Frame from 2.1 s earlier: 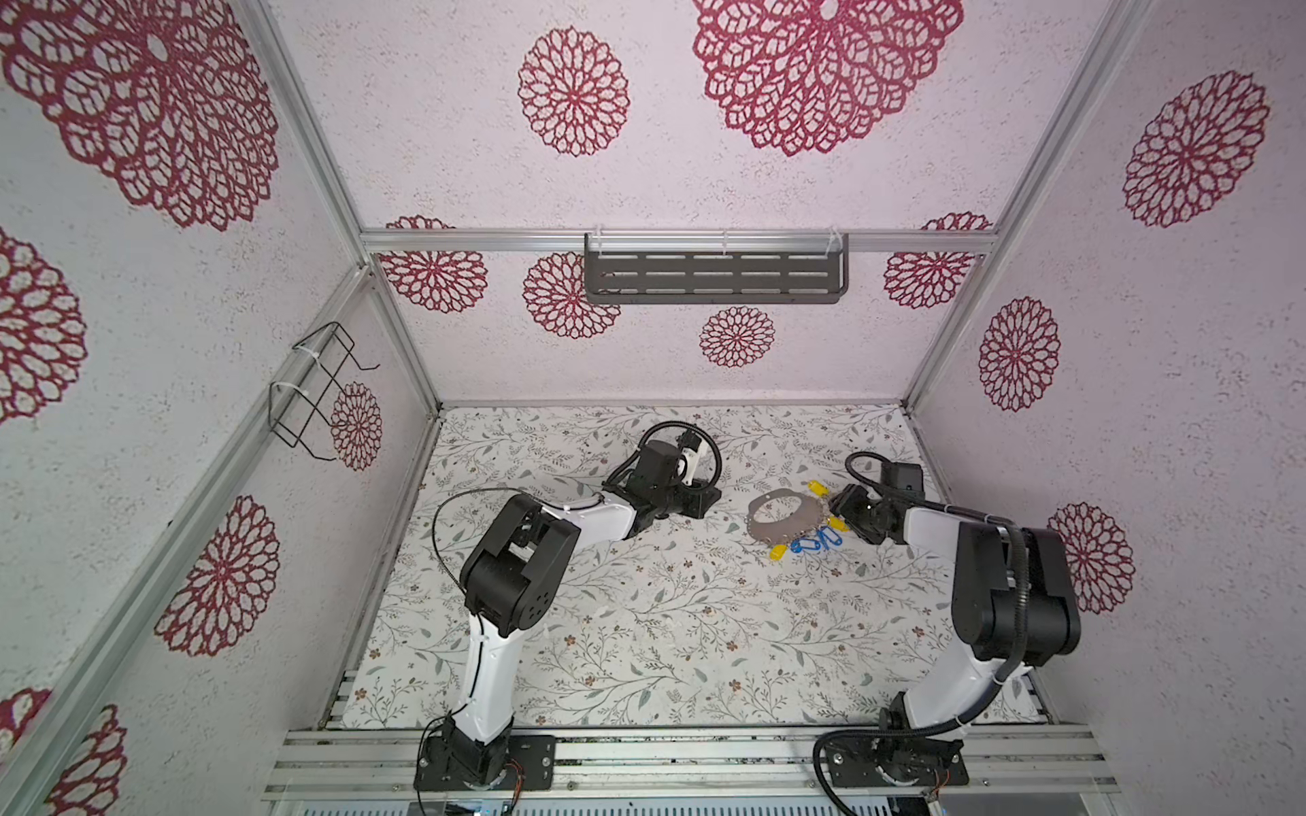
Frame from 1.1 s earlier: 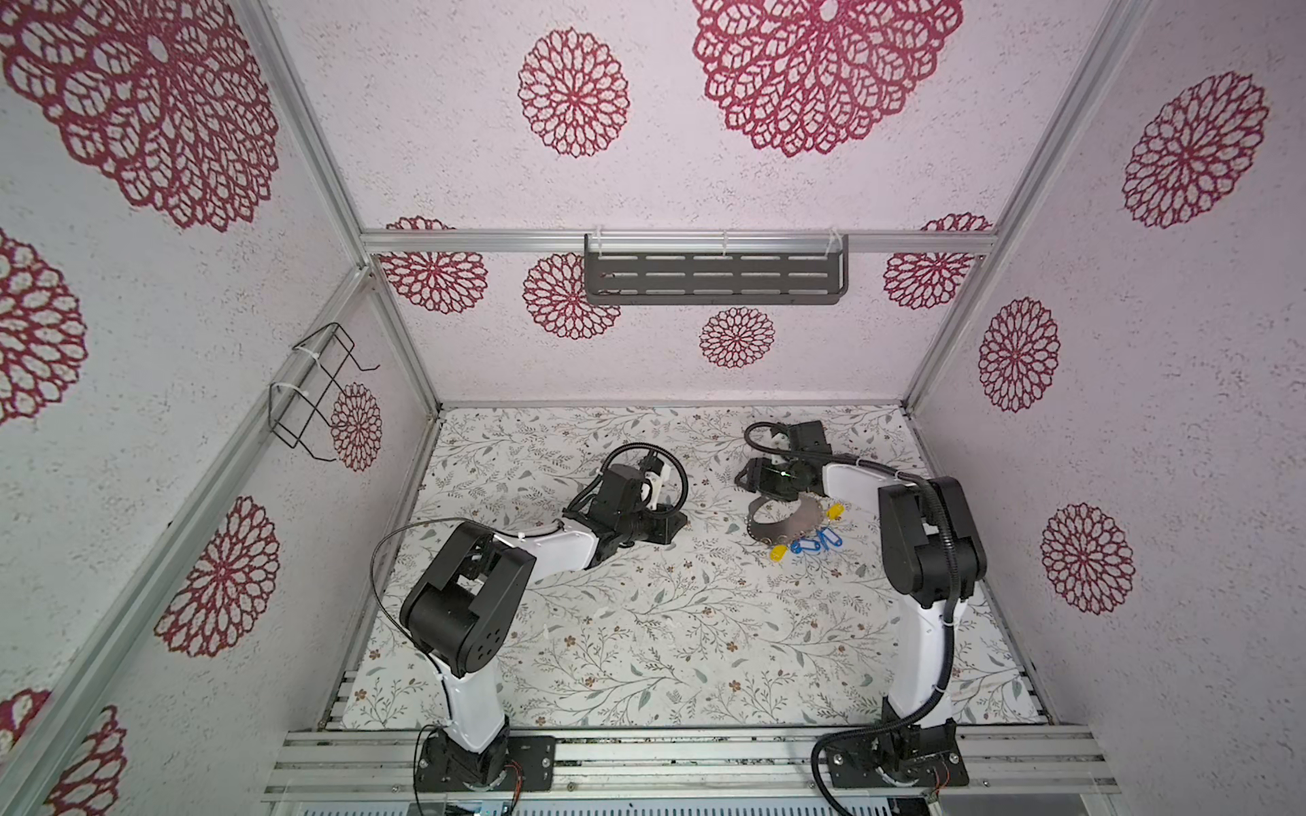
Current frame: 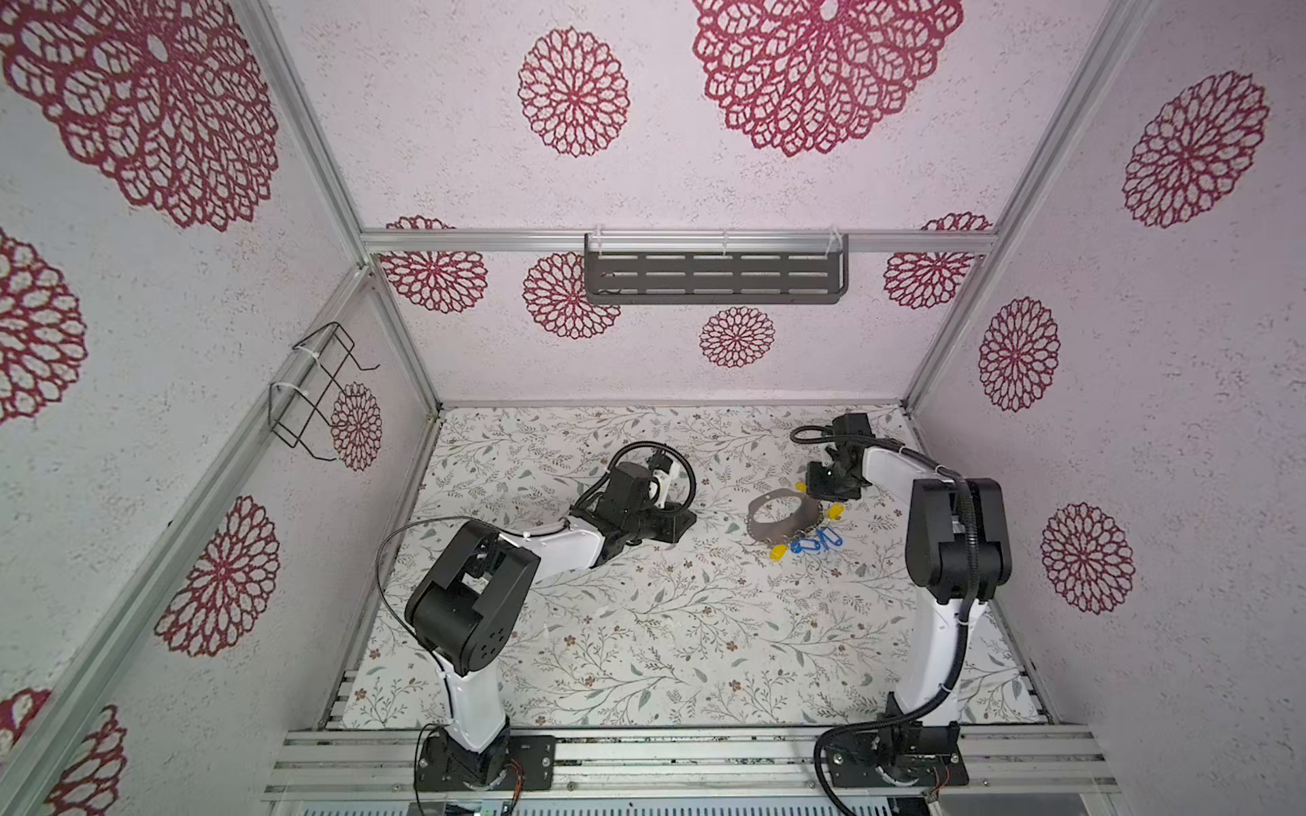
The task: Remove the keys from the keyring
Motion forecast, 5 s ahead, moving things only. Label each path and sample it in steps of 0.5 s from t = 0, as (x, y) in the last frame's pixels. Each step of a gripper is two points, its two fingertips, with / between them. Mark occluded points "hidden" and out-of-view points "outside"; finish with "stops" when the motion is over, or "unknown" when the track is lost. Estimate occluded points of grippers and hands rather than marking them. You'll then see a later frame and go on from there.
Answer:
grey metal keyring plate with tagged keys: (790, 520) (786, 520) (749, 496) (711, 472) stops
key with yellow tag: (806, 490) (808, 490) (768, 465) (728, 440) (714, 436) stops
robot's left gripper: (690, 519)/(696, 520) (681, 512)/(688, 513) (592, 401)/(602, 400) (655, 410)/(665, 411) (688, 422)/(692, 422) (695, 430)/(697, 430) (705, 426)/(707, 426) (687, 432)/(691, 431) (698, 431)/(701, 430) stops
robot's right gripper: (809, 491)/(821, 493) (811, 493)/(812, 493) (749, 443)/(750, 443) (722, 413)/(721, 413) (710, 423)/(710, 423) stops

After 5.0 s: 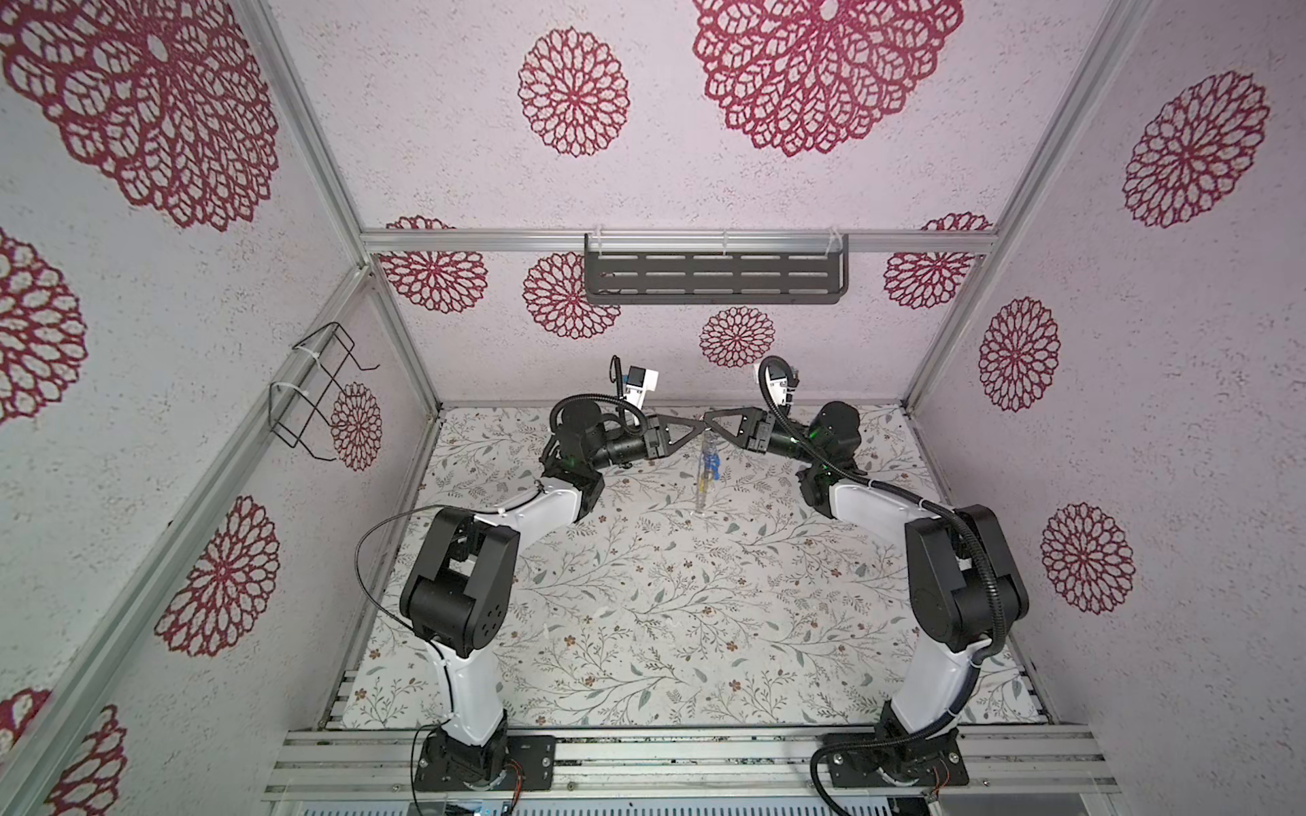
grey metal keyring plate with tagged keys: (706, 469) (693, 480) (695, 505) (697, 526) (698, 544) (700, 545) (702, 547) (702, 549) stops
key with yellow tag: (710, 432) (694, 454) (677, 489) (679, 510) (690, 523) (695, 526) (696, 527) (696, 528) (708, 513) stops
robot's left gripper: (704, 426)/(704, 426) (695, 439)/(695, 439) (694, 460)/(694, 460) (698, 501)/(698, 501) (702, 510)/(702, 510) (702, 512)/(703, 512) (703, 512)/(703, 512) (704, 509)/(704, 510) (703, 505)/(703, 505) (698, 489)/(714, 503) (719, 519)/(725, 523)
robot's right gripper: (702, 418)/(702, 418) (692, 431)/(695, 430) (712, 440)/(728, 436) (722, 470)/(733, 470) (701, 469)/(715, 471) (691, 495)/(707, 496) (696, 499)/(706, 500) (706, 497)/(708, 497) (721, 504)/(722, 504) stops

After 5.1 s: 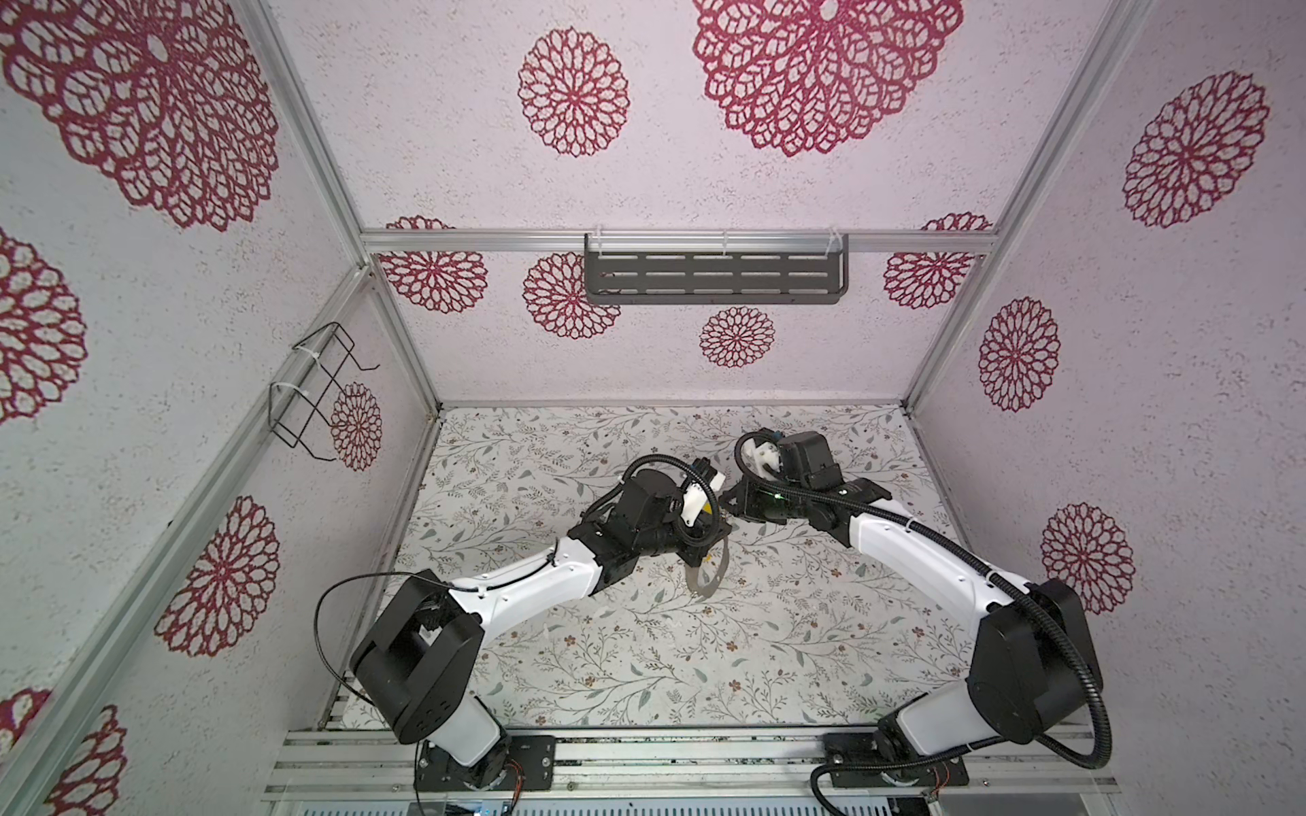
grey metal keyring plate with tagged keys: (706, 559) (705, 556) (701, 551) (701, 549) (702, 547) (702, 546) (702, 532) (698, 527) stops
robot's left gripper: (726, 526)/(729, 529) (722, 525)/(731, 531) (715, 519)/(725, 525) (717, 519)/(726, 525) (720, 514)/(721, 515) (719, 515)/(720, 515) (709, 498)/(709, 499) (705, 503)/(705, 503) (704, 500)/(705, 501) stops
robot's right gripper: (719, 501)/(720, 502) (719, 501)/(720, 502) (719, 499)/(720, 499) (719, 499)/(720, 499) (717, 494)/(718, 494) (718, 494)/(720, 494) (735, 500)/(736, 500) (732, 481)/(745, 485) (722, 478)/(731, 485) (710, 490)/(711, 491) (718, 485)/(719, 486)

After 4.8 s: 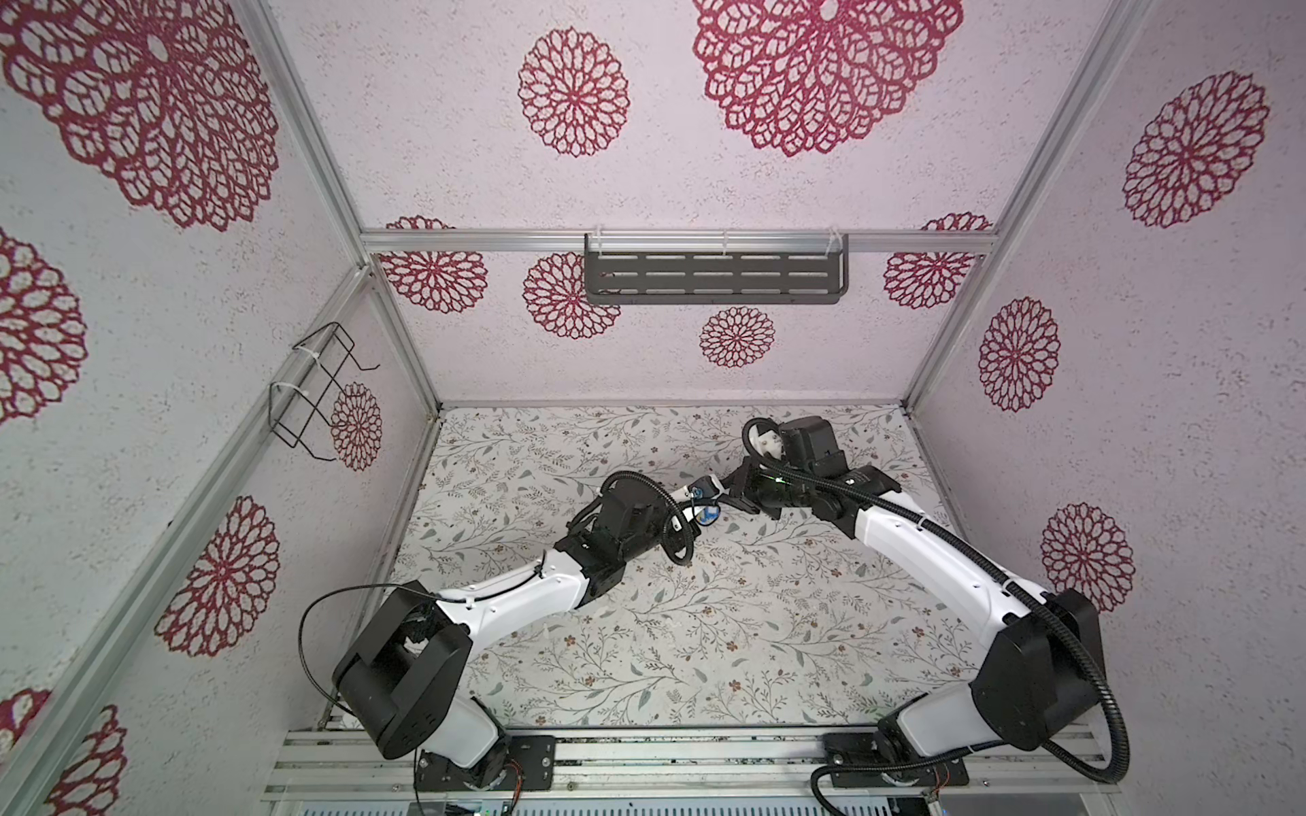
grey metal keyring plate with tagged keys: (694, 522) (694, 518) (697, 520) (695, 486) (708, 490) (707, 507) (700, 522) (694, 531) (691, 532) (693, 527) (701, 517)
robot's left gripper: (704, 498)/(704, 499) (701, 488)/(702, 489) (689, 485)/(689, 485) (671, 443)/(672, 443) (702, 448)/(703, 449) (712, 459)/(712, 459) (694, 511)/(694, 512) (706, 514)/(706, 515) (700, 516)/(700, 516) (700, 504)/(701, 505) (710, 485)/(710, 486)
robot's right gripper: (713, 490)/(715, 490) (716, 480)/(717, 481) (702, 471)/(703, 472) (711, 495)/(712, 495) (726, 436)/(733, 443) (715, 447)/(725, 451) (728, 471)/(740, 480) (698, 494)/(713, 504) (698, 508)/(716, 517) (736, 482)/(744, 505) (741, 466)/(735, 496)

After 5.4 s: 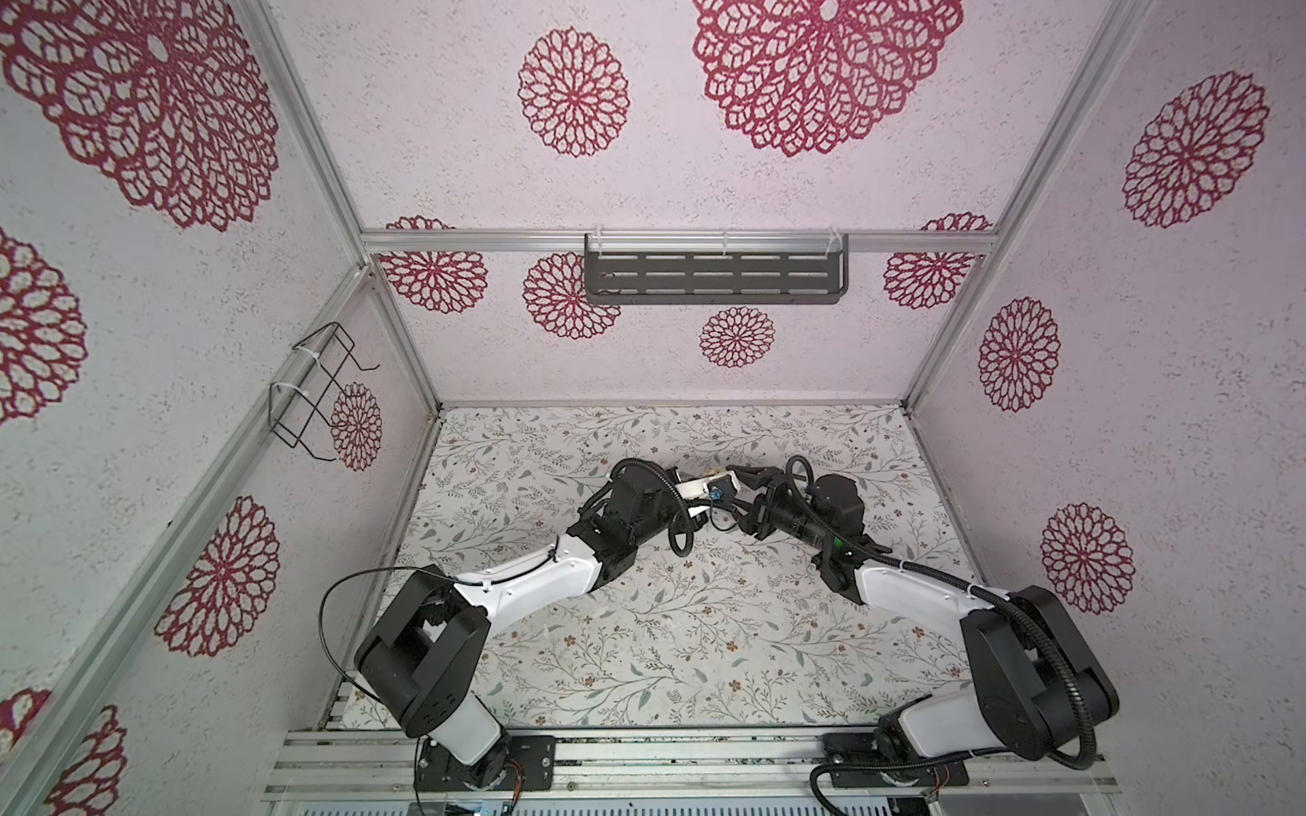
grey metal keyring plate with tagged keys: (708, 510) (712, 507) (716, 504) (710, 497) (711, 492) (711, 510) (710, 532) (726, 552) (740, 567) stops
key with yellow tag: hidden hidden (747, 479) (732, 467) (730, 454) (714, 470) (694, 494) (696, 515) (699, 532) (706, 532) (711, 532)
robot's left gripper: (713, 480)/(713, 480) (714, 481)/(714, 482) (719, 475)/(720, 475) (711, 454)/(711, 454) (711, 463)/(711, 463) (714, 484)/(714, 484) (685, 510)/(698, 512) (662, 520)/(682, 525) (677, 569)/(686, 578) (676, 535)/(681, 546) (696, 544)/(701, 558)
robot's right gripper: (729, 467)/(722, 495) (724, 472)/(724, 474) (752, 476)/(752, 478) (738, 454)/(739, 455) (738, 448)/(739, 449) (733, 459)/(734, 460) (697, 486)/(698, 487) (696, 527)/(697, 528) (701, 522)/(702, 523) (710, 518)/(711, 519) (712, 520)/(713, 520)

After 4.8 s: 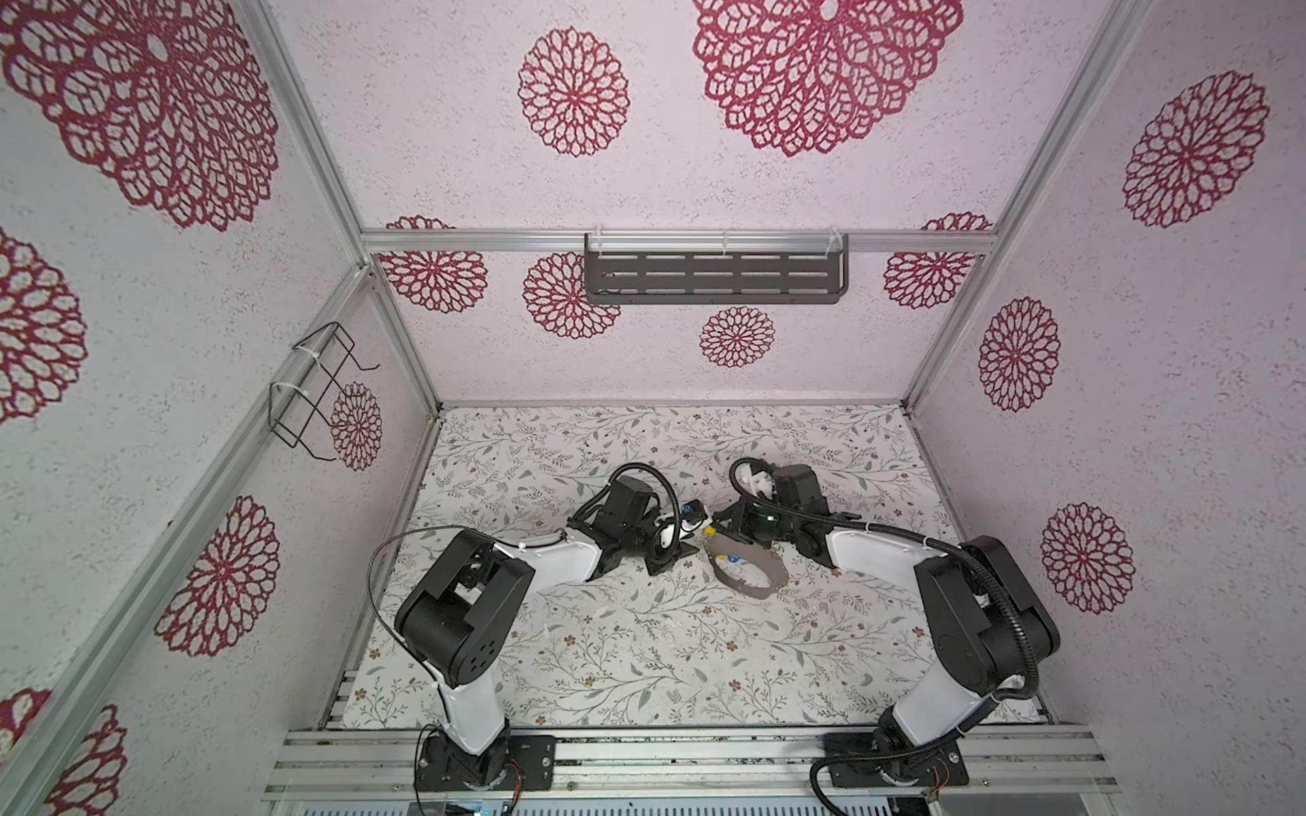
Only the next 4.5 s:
grey metal keyring plate with tagged keys: (747, 565) (748, 565) (749, 565) (751, 564) (742, 555) (716, 527) (721, 498) (716, 492) (711, 500) (708, 484)
key with yellow tag: (710, 532) (712, 531) (714, 529) (716, 526) (722, 515) (729, 488) (731, 468) stops
robot's left gripper: (693, 538)/(698, 553) (694, 542)/(699, 556) (702, 532)/(707, 547) (708, 535)/(711, 543) (710, 537)/(711, 537) (716, 491)/(716, 491) (715, 462)/(716, 462) (711, 453)/(711, 453) (712, 469)/(712, 469) (729, 441)/(729, 441)
robot's right gripper: (711, 521)/(712, 522) (713, 515)/(714, 516) (714, 519)/(715, 519) (716, 517)/(717, 518) (721, 514)/(722, 514) (734, 480)/(735, 480) (725, 465)/(726, 466) (746, 464)/(747, 465) (740, 477)/(741, 478) (717, 504)/(718, 504)

